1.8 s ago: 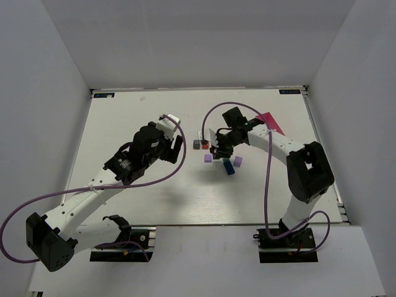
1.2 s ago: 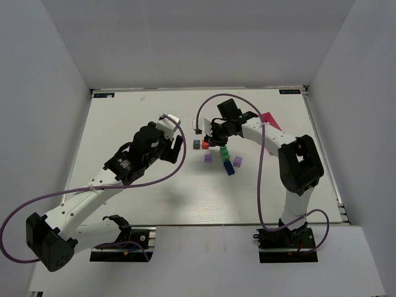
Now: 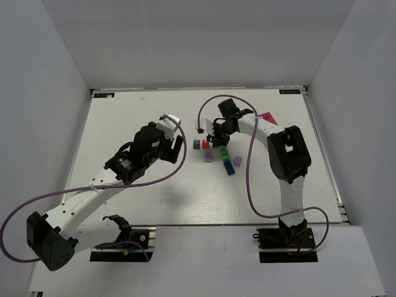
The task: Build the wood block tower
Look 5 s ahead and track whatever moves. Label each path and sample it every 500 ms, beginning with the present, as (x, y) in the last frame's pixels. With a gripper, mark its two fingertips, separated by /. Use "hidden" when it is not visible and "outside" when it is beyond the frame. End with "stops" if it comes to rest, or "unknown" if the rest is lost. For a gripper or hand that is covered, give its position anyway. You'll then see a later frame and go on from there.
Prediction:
right gripper: (214, 147)/(215, 140) (214, 147)/(215, 141) (214, 147)/(215, 141) (214, 148)/(215, 141) (215, 150)/(215, 139) (219, 143)/(217, 133) (222, 137)/(219, 129) (222, 150)/(230, 147) (223, 157)/(233, 153) (223, 158)/(232, 154) (225, 159)/(230, 155)

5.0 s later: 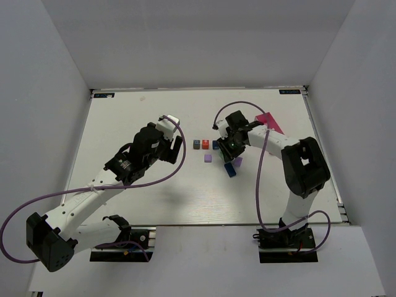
green notched block: (225, 155) (219, 143) (210, 142) (207, 139) stops
right gripper: (225, 159)/(230, 155) (222, 149)/(223, 143) (213, 147)/(214, 140) (210, 142)/(211, 136) (210, 143)/(210, 136) (210, 143)/(210, 137) stops

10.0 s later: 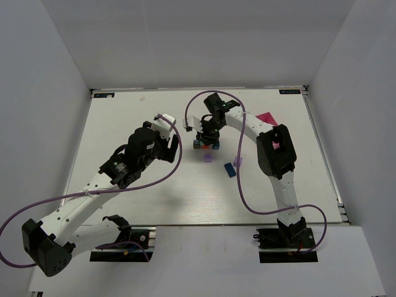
left gripper: (171, 162)/(163, 159) (171, 162)/(163, 159) (171, 162)/(163, 159) (171, 162)/(163, 159) (171, 162)/(163, 159) (171, 162)/(163, 159) (171, 162)/(163, 159) (171, 162)/(163, 159) (171, 164)/(163, 161) (175, 167)/(170, 165) (184, 170)/(177, 166)
right gripper: (206, 145)/(206, 138) (206, 145)/(206, 138) (206, 145)/(206, 138) (206, 145)/(206, 138) (206, 145)/(206, 138) (205, 145)/(205, 138) (205, 149)/(205, 137) (206, 151)/(205, 138) (210, 150)/(207, 138) (230, 150)/(224, 141) (244, 160)/(238, 154)

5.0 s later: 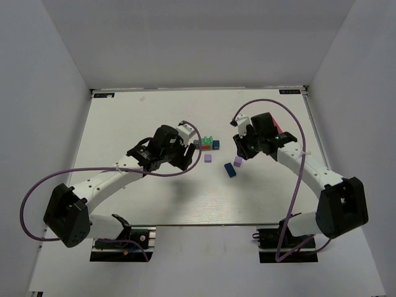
long dark blue block: (230, 170) (230, 170) (230, 170) (230, 170) (230, 170) (230, 170) (228, 165) (215, 140) (210, 136) (206, 137) (205, 137)
left gripper: (184, 170)/(177, 166) (184, 170)/(177, 166) (185, 170)/(178, 166) (184, 169)/(176, 165) (183, 169)/(176, 165) (183, 168)/(175, 165) (182, 168)/(175, 164) (178, 167)/(170, 163) (175, 166)/(167, 162) stops
right gripper: (244, 160)/(238, 154) (238, 166)/(244, 162) (237, 164)/(243, 163) (227, 174)/(237, 168) (228, 175)/(236, 170) (229, 174)/(236, 170) (227, 168)/(233, 164) (215, 143)/(216, 137) (210, 139)/(210, 133) (206, 140)/(207, 134) (205, 140)/(205, 134)

